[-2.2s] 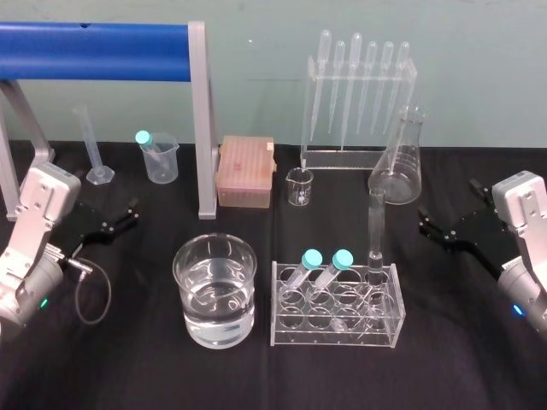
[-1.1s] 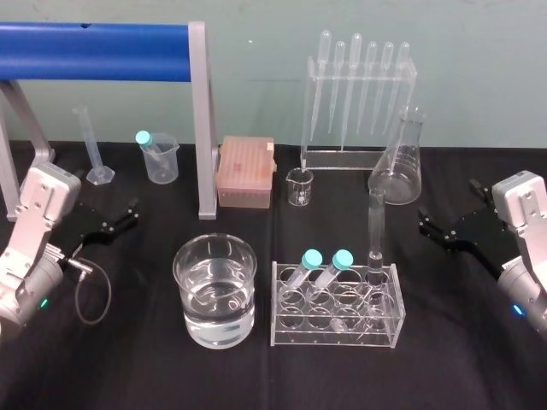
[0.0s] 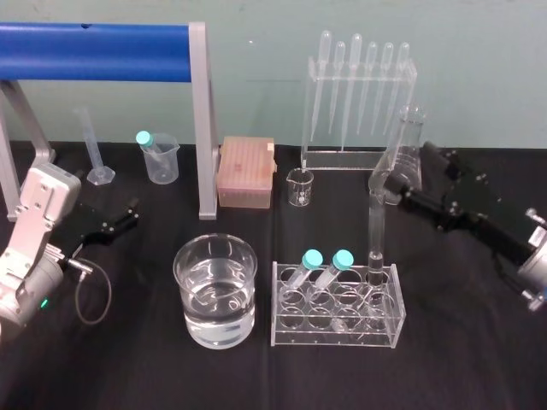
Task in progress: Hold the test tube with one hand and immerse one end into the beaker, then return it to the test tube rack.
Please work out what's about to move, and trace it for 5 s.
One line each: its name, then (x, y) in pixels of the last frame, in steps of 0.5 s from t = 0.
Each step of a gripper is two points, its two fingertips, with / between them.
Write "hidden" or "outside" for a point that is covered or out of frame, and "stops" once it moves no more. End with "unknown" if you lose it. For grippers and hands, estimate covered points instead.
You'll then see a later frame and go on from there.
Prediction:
clear glass test tube: (375, 248) (375, 248) (375, 248) (375, 248) (375, 248) (376, 247) (379, 244) (382, 215) (362, 175) (332, 167) (332, 167)
robot's right gripper: (388, 173)/(420, 147) (359, 208)/(390, 184) (353, 214)/(384, 191) (350, 215)/(382, 192) (352, 213)/(380, 193) (360, 207)/(374, 197) (364, 206)/(372, 200) (375, 174)/(382, 168) (360, 117)/(367, 110) (319, 123)/(326, 114) (321, 123)/(328, 114)

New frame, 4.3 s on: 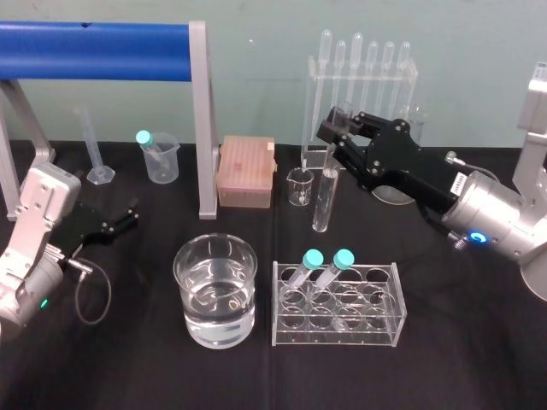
clear glass test tube: (332, 167) (332, 167) (332, 167) (332, 167) (308, 155) (269, 150) (234, 193) (223, 214) (212, 234) (211, 242) (211, 243)
robot's right gripper: (321, 123)/(328, 114) (320, 123)/(327, 114) (321, 123)/(328, 114) (321, 123)/(328, 114) (312, 104)/(319, 95) (261, 99)/(266, 86) (210, 151)/(216, 138) (178, 175)/(185, 163) (176, 197)/(183, 186) (181, 205)/(188, 195) (181, 205)/(188, 195)

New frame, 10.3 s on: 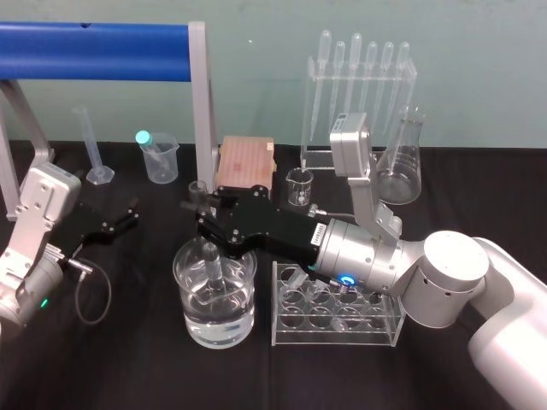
clear glass test tube: (209, 243) (209, 243) (209, 243) (209, 243) (204, 223) (239, 120) (375, 133) (429, 185) (415, 197) (405, 205) (397, 214)
robot's right gripper: (181, 205)/(188, 195) (181, 205)/(188, 195) (181, 205)/(188, 195) (181, 205)/(188, 195) (178, 185)/(185, 175) (228, 65)/(237, 53) (381, 59)/(393, 51) (436, 133)/(447, 128) (405, 145)/(416, 140) (401, 149)/(411, 144) (388, 165)/(398, 160)

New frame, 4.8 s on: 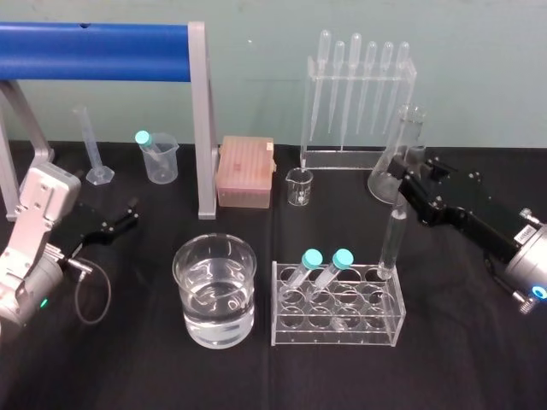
clear glass test tube: (401, 210) (391, 219) (378, 234) (376, 244) (379, 247) (379, 248) (376, 249) (374, 251) stops
robot's right gripper: (393, 159)/(402, 154) (381, 169)/(390, 164) (365, 183)/(373, 177) (361, 201)/(369, 195) (360, 203)/(368, 197) (356, 204)/(371, 193) (347, 209)/(379, 187) (346, 211)/(381, 186) (376, 110)/(421, 81) (436, 138)/(486, 127) (417, 165)/(464, 154)

